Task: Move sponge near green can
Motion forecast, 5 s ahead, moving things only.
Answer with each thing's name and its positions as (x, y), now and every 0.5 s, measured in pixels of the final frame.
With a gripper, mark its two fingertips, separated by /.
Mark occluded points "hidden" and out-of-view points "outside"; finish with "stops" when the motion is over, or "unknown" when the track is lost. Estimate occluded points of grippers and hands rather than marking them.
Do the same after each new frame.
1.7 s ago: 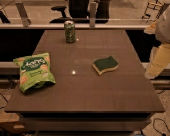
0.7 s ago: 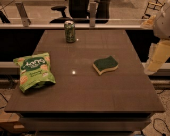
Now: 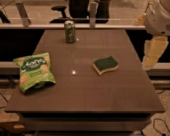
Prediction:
robot gripper: (146, 69)/(133, 24) (142, 67)/(125, 25) (136, 67)/(119, 28) (129, 69)/(114, 32) (126, 69)/(111, 33) (126, 69)/(110, 33) (125, 68)/(108, 33) (124, 68)/(103, 37) (119, 71)/(98, 43) (115, 75)/(94, 49) (113, 80)/(92, 54)

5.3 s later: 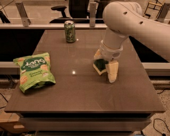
green and yellow sponge: (106, 65) (107, 66) (109, 69) (111, 63) (112, 56) (113, 50) (113, 43) (110, 37) (106, 33) (102, 33) (97, 34)
robot gripper: (112, 81)/(95, 58) (111, 80)/(97, 61) (109, 76)/(101, 63) (111, 70)/(103, 57) (112, 64)/(104, 50) (113, 57)/(105, 44) (113, 50)/(104, 38) (110, 44)/(101, 32) (107, 40)/(98, 29) (104, 39)/(94, 28) (99, 40)/(90, 29)

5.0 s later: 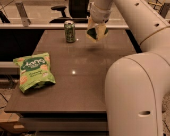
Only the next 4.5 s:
green and yellow sponge: (97, 34) (93, 36) (91, 38) (90, 40) (90, 42) (89, 42) (89, 42) (88, 43) (87, 43) (86, 42)
robot gripper: (99, 40)/(90, 29) (95, 42)/(85, 32) (93, 44)/(84, 34) (92, 46)/(83, 36) (92, 48)/(83, 37) (91, 48)/(82, 38) (91, 48)/(82, 37) (89, 48)/(81, 38) (88, 48)/(79, 38) (87, 48)/(78, 38)

